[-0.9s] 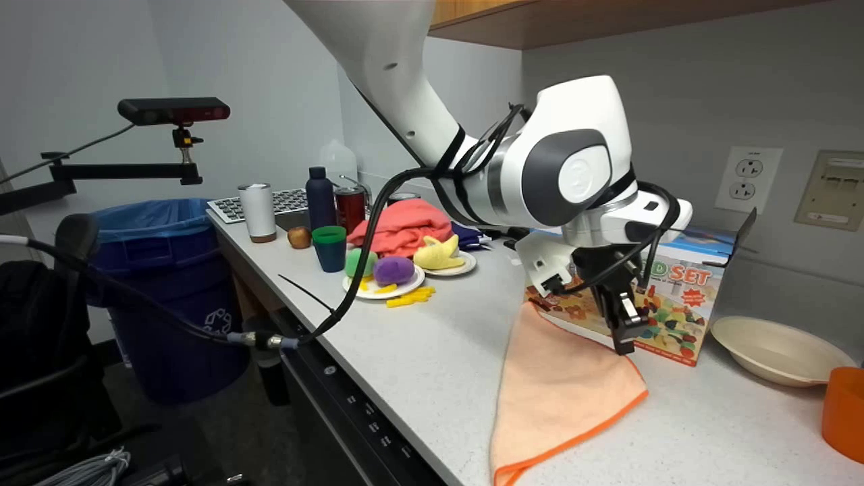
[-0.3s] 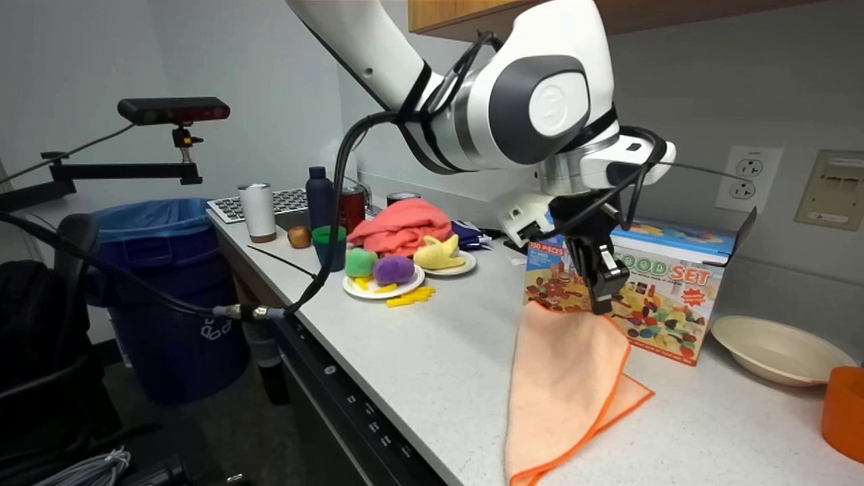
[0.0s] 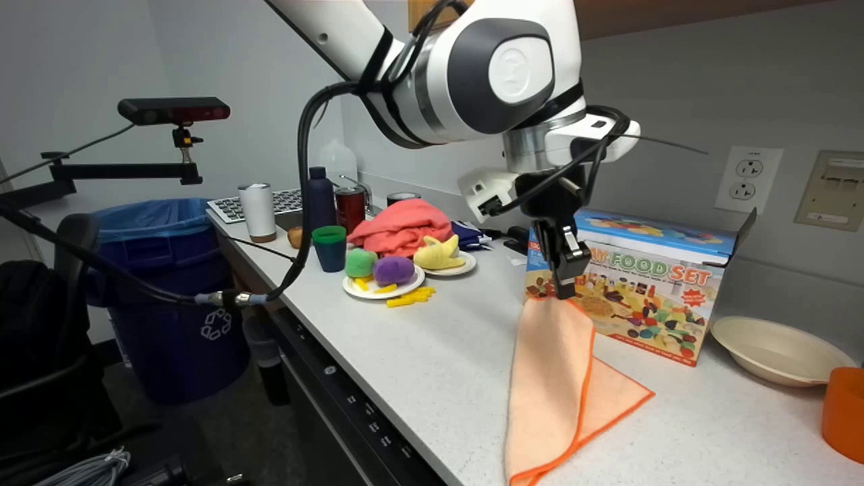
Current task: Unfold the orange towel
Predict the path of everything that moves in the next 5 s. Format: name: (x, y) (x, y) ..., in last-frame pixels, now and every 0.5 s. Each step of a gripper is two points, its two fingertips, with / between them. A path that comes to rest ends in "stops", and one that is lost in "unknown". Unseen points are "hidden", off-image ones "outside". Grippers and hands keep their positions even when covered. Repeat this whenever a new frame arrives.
orange towel: (563, 385) (553, 385) (521, 393) (519, 395) (517, 397) (516, 398) (515, 398) (514, 398) (510, 398) (504, 396) (497, 395)
gripper: (568, 297)/(567, 296) (489, 291)/(489, 291) (446, 310)/(446, 310) (441, 334)/(435, 319) (463, 349)/(448, 316) (476, 374)/(458, 330) (469, 389)/(451, 342) (456, 397)/(439, 348) (440, 396)/(425, 347) (432, 391)/(418, 342) (411, 380)/(396, 333)

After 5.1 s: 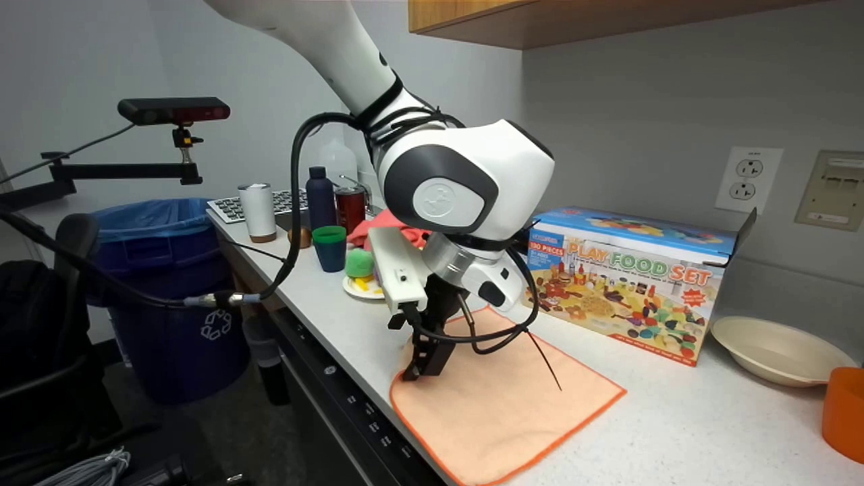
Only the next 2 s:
gripper: (408, 379)/(394, 332) (391, 366)/(373, 321) (376, 352)/(354, 308) (417, 328)/(388, 290) (460, 310)/(428, 275)

